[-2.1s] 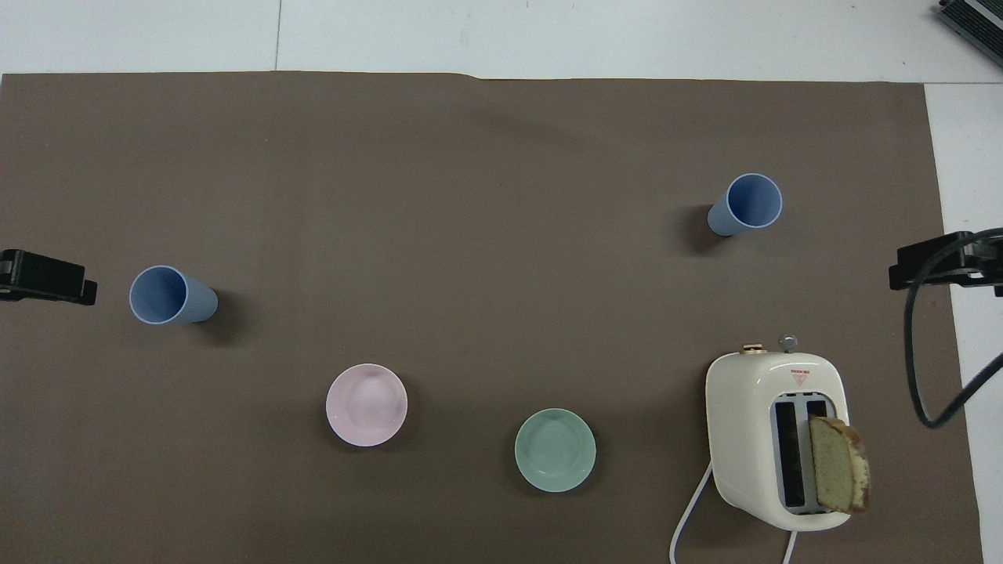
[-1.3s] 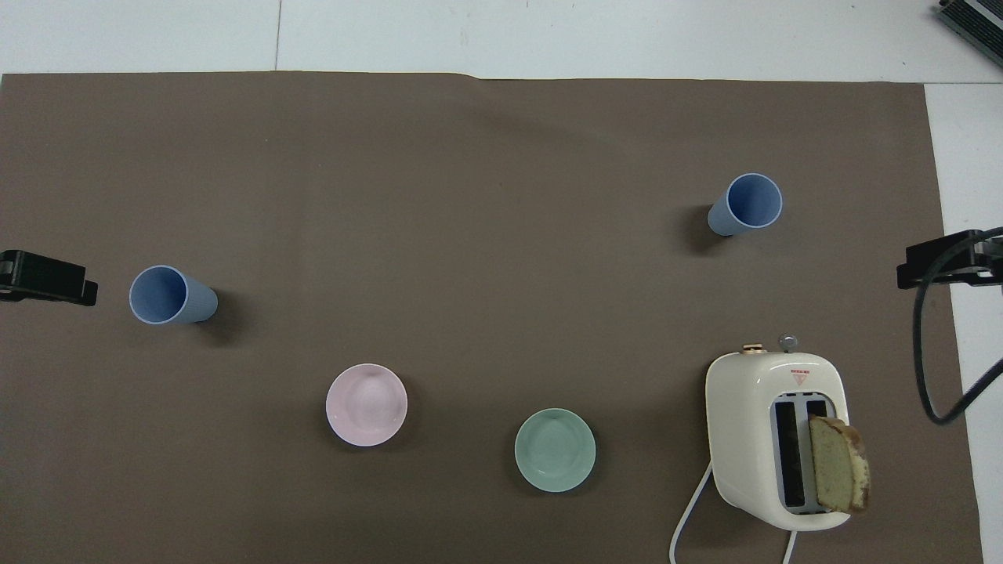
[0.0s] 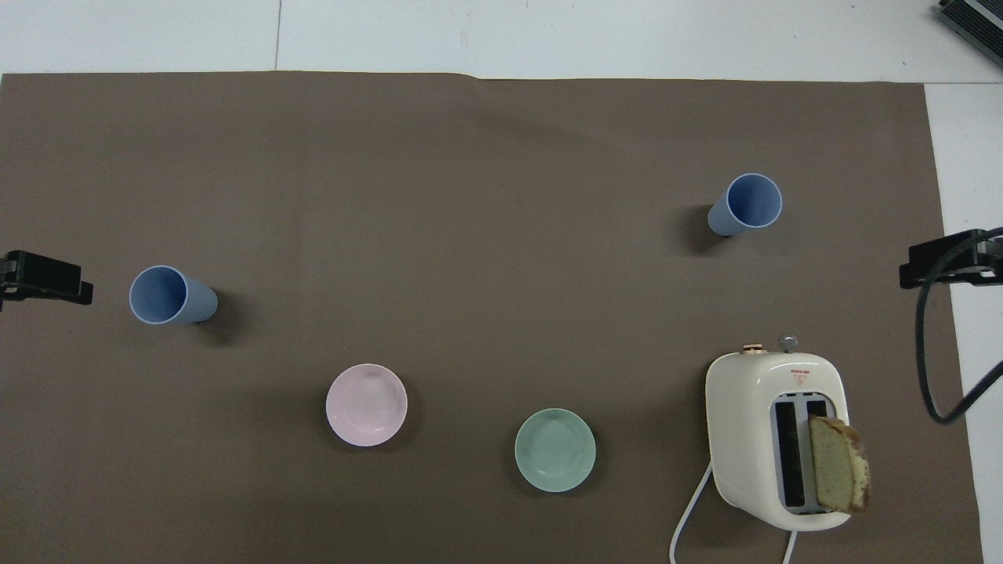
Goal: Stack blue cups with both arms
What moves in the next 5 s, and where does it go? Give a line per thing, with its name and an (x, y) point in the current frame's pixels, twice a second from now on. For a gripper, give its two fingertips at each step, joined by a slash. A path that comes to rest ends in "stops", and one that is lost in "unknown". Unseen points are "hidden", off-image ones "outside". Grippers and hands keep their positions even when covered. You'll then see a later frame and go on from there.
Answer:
blue cup: (172, 296) (172, 296) (172, 296) (172, 296) (172, 298) (181, 292) (234, 250) (340, 230) (410, 243) (437, 253) (465, 266)
left gripper: (91, 287)/(89, 301) (86, 274)/(86, 288) (97, 264)/(97, 276) (135, 275)/(137, 289) (157, 291)/(160, 312) (164, 287)/(167, 309) (218, 239)/(215, 261) (339, 214)/(329, 242) (417, 229)/(401, 254) (445, 239)/(429, 264) (476, 252)/(461, 276)

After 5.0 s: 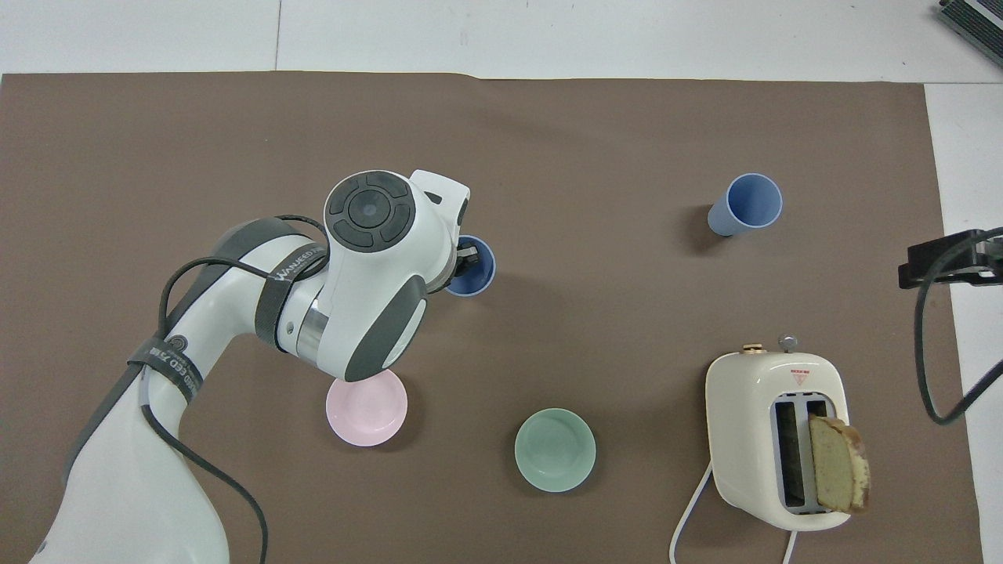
left gripper: (476, 252)/(461, 276) (489, 254)/(472, 276) (493, 251)/(475, 274) (488, 244)/(473, 263) (434, 231)/(423, 247) (272, 223)/(269, 240) (194, 234)/(193, 251) (132, 256)/(128, 272) (89, 282)/(84, 300) (77, 298)/(72, 316) (71, 298)/(66, 316)
right gripper: (900, 268)/(901, 287) (900, 268)/(901, 287) (900, 268)/(901, 287) (900, 268)/(901, 287) (900, 268)/(901, 287) (900, 267)/(901, 286) (897, 257)/(898, 276) (870, 220)/(870, 238) (811, 158)/(812, 182) (771, 166)/(771, 188) (752, 185)/(755, 205)

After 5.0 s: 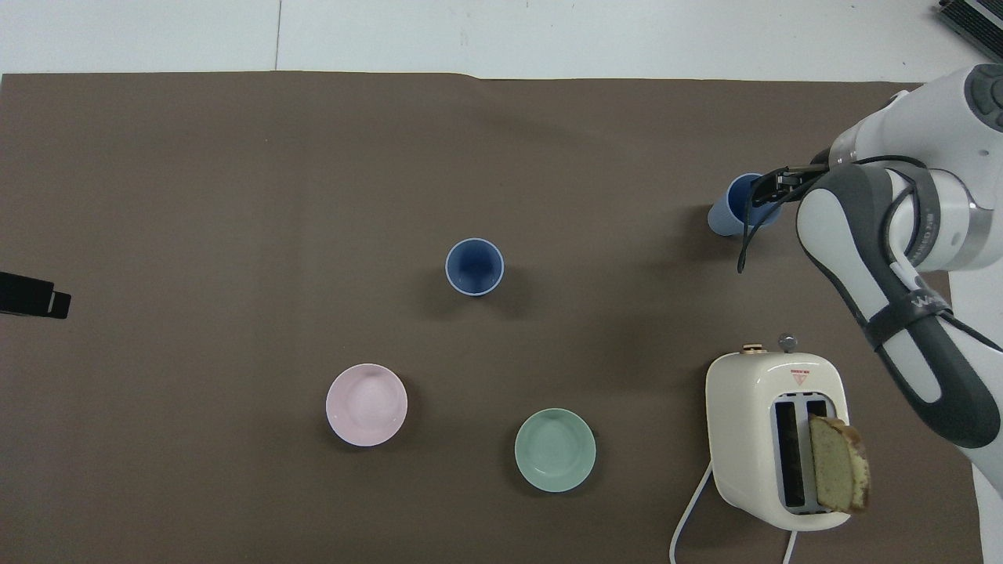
blue cup: (746, 205) (746, 205) (747, 204) (748, 200) (746, 206) (728, 225) (696, 236) (688, 238) (691, 242) stops
right gripper: (752, 185)/(755, 205) (750, 187)/(752, 207) (758, 185)/(760, 203) (764, 182)/(768, 198) (762, 191)/(766, 206) (745, 213)/(748, 228) (711, 222)/(714, 238) (702, 224)/(705, 240) (705, 228)/(708, 243) stops

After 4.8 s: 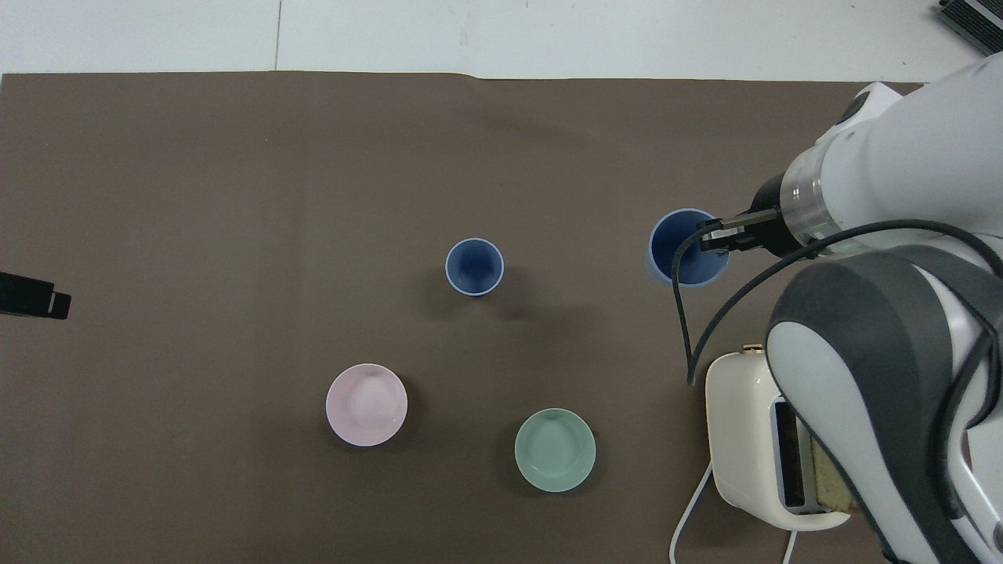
blue cup: (688, 248) (688, 248) (673, 253) (643, 263) (602, 270) (556, 266) (505, 256) (473, 255) stops
right gripper: (700, 233)/(704, 249) (700, 233)/(704, 249) (684, 240)/(687, 256) (650, 251)/(654, 267) (600, 258)/(606, 274) (547, 252)/(555, 269) (495, 240)/(502, 258) (462, 239)/(468, 256) stops

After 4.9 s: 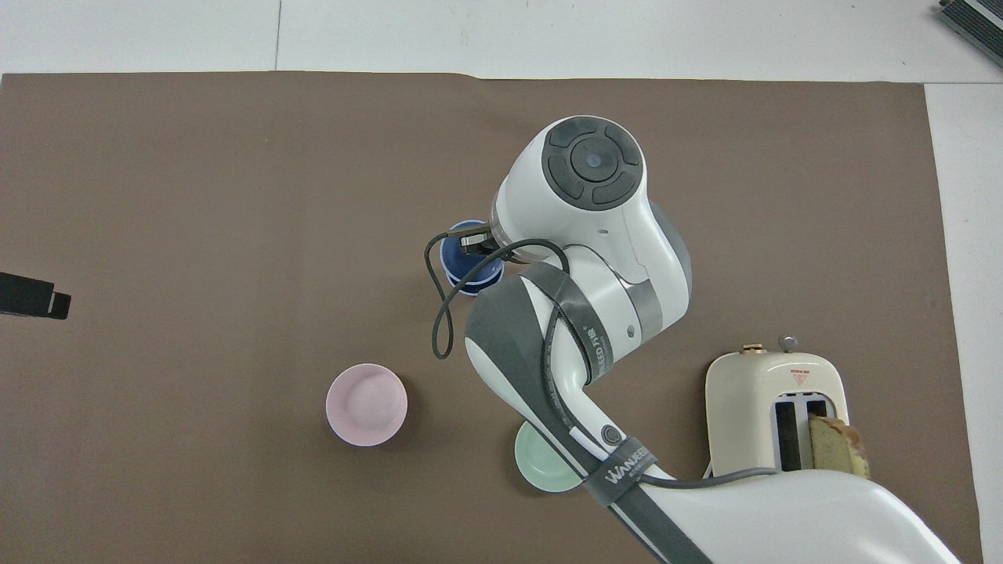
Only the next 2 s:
right gripper: (461, 238)/(467, 254) (485, 222)/(489, 239) (567, 212)/(569, 231) (792, 232)/(792, 251) (885, 265)/(885, 284)

